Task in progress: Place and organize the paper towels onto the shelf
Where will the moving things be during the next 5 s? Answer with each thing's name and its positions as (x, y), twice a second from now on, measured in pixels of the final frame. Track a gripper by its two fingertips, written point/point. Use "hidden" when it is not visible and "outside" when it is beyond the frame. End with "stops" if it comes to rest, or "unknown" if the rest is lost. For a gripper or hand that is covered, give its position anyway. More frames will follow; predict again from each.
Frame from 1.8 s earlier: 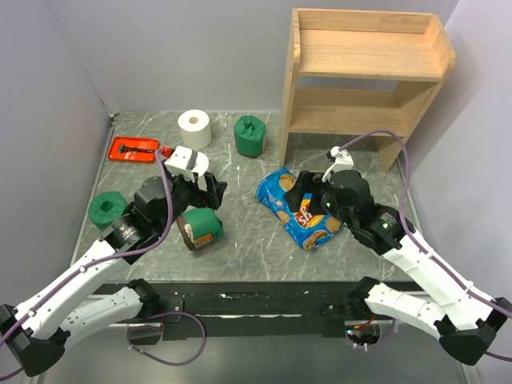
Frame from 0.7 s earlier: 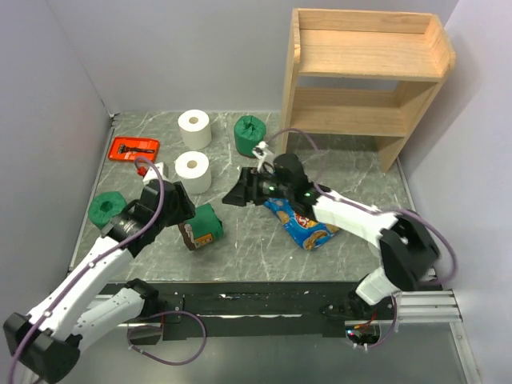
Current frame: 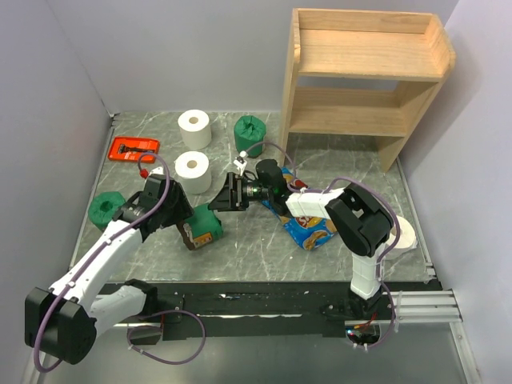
green-wrapped paper roll with brown base: (200, 228) (199, 227) (200, 229) (201, 230) (230, 223) (244, 215) (257, 162) (332, 78) (398, 74) (382, 165) (366, 205)
robot's left gripper: (177, 218)/(193, 211) (177, 218)/(192, 211) (178, 217)/(192, 211) (179, 216)/(195, 209) (166, 172)/(192, 159) (155, 178)/(181, 165) (155, 175)/(181, 162) (162, 176)/(187, 164) (164, 175)/(190, 164) (164, 175)/(190, 164) (173, 173)/(199, 166)
robot's right gripper: (208, 208)/(217, 210) (203, 219)/(213, 221) (204, 220)/(210, 222) (211, 225)/(213, 226) (232, 218)/(236, 217) (240, 222)/(245, 217) (244, 177)/(248, 170) (313, 95)/(319, 87) (379, 65)/(387, 56) (377, 59)/(385, 50) (353, 107)/(373, 100)

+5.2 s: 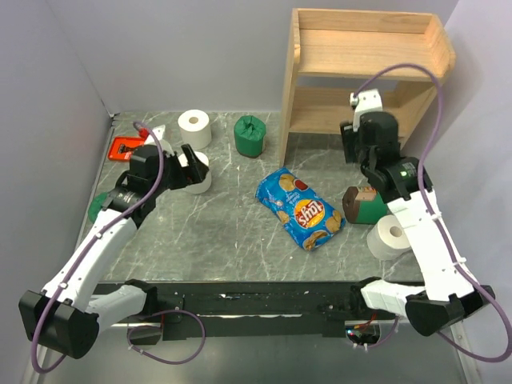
green-wrapped paper roll with brown base: (366, 205) (366, 205) (366, 205) (366, 205) (367, 204) (368, 204) (370, 203) (362, 195) (335, 162) (307, 156) (305, 155)
robot's left gripper: (183, 173)/(208, 168) (279, 185)/(297, 186) (327, 199)/(342, 199) (342, 205)/(356, 207) (349, 204)/(362, 206) (354, 201)/(366, 202) (359, 201)/(365, 202) (350, 196)/(354, 196) (318, 157)/(319, 157) (288, 154)/(289, 154) (286, 154)/(287, 155)
robot's right gripper: (352, 145)/(373, 141) (353, 154)/(383, 156) (349, 158)/(378, 157) (349, 164)/(378, 162) (350, 167)/(379, 164) (347, 168)/(376, 165) (347, 167)/(376, 164) (342, 167)/(370, 163) (334, 161)/(362, 160) (330, 155)/(353, 158) (316, 155)/(332, 155)

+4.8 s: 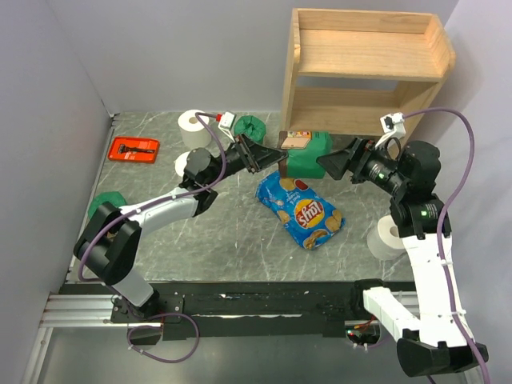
green-wrapped paper roll with brown base: (305, 154) (305, 155) (306, 157) (309, 158) (318, 149) (371, 80) (404, 47) (412, 40) (414, 34) stops
robot's left gripper: (286, 153)/(287, 153) (286, 155)/(287, 155) (287, 155)/(288, 155) (291, 157)/(291, 158) (292, 157)/(292, 159) (257, 136)/(271, 143) (203, 167)/(228, 178) (195, 172)/(221, 182) (193, 171)/(220, 180) (184, 169)/(213, 174) (177, 176)/(205, 172)
robot's right gripper: (319, 157)/(337, 158) (313, 154)/(327, 155) (311, 155)/(325, 157) (311, 156)/(319, 156) (317, 159)/(322, 156) (363, 93)/(375, 86) (381, 59)/(393, 52) (393, 48)/(408, 38) (396, 34)/(430, 16) (386, 38)/(423, 26) (321, 130)/(347, 123)

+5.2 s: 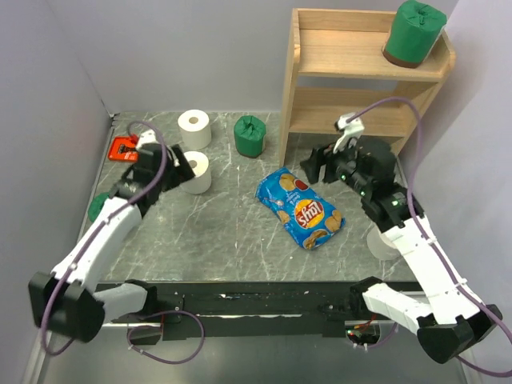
white paper roll: (193, 172) (194, 172) (194, 173) (197, 173) (208, 195) (220, 217) (222, 219) (222, 219) (222, 219) (224, 215) (247, 184)
robot's left gripper: (166, 181)/(191, 170) (169, 177)/(187, 162) (174, 179)/(189, 166) (181, 174)/(191, 168) (200, 198)/(213, 194) (201, 202)/(225, 195) (155, 180)/(176, 164) (150, 186)/(170, 168) stops
robot's right gripper: (301, 162)/(323, 155) (307, 176)/(329, 168) (306, 178)/(327, 170) (306, 181)/(327, 173) (302, 189)/(323, 180) (265, 201)/(284, 190) (206, 206)/(225, 194) (201, 219)/(219, 207) (202, 223)/(219, 211) (209, 222)/(217, 215) (231, 195)/(239, 185)

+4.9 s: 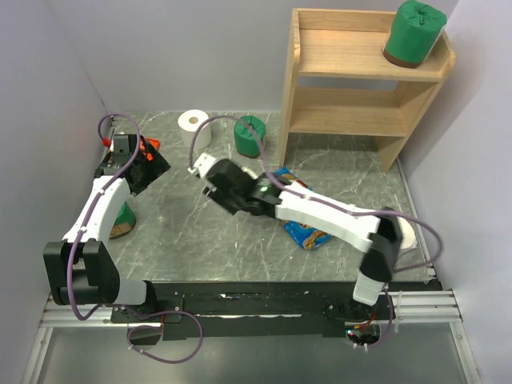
white paper roll: (242, 187) (282, 163) (322, 140) (362, 116) (376, 111) (389, 108) (389, 103) stops
robot's left gripper: (146, 186)/(167, 168) (148, 184)/(169, 167) (152, 183)/(173, 166) (152, 182)/(173, 166) (152, 182)/(173, 166) (152, 182)/(173, 166) (152, 182)/(173, 166) (156, 181)/(178, 165) (165, 181)/(187, 167) (169, 182)/(193, 169) (168, 182)/(192, 169)
robot's right gripper: (228, 200)/(235, 190) (313, 152)/(322, 143) (342, 131)/(350, 122) (349, 127)/(357, 118) (361, 122)/(370, 114) (373, 114)/(387, 102) (371, 114)/(387, 102) (370, 149)/(393, 148) (375, 213)/(395, 222) (375, 223)/(394, 235) (376, 221)/(396, 232)

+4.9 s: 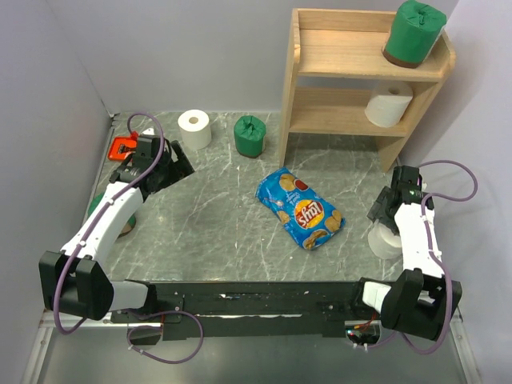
white paper roll: (392, 237) (393, 236) (393, 235) (391, 233) (377, 205) (364, 153) (359, 112) (352, 107) (351, 100) (350, 96) (350, 95)
robot's right gripper: (376, 222)/(395, 233) (376, 217)/(397, 228) (375, 215)/(397, 226) (375, 216)/(393, 225) (365, 210)/(377, 213) (344, 149)/(356, 144) (339, 124)/(349, 115) (334, 122)/(342, 113) (338, 116)/(349, 104) (342, 109)/(354, 96) (336, 118)/(353, 111)

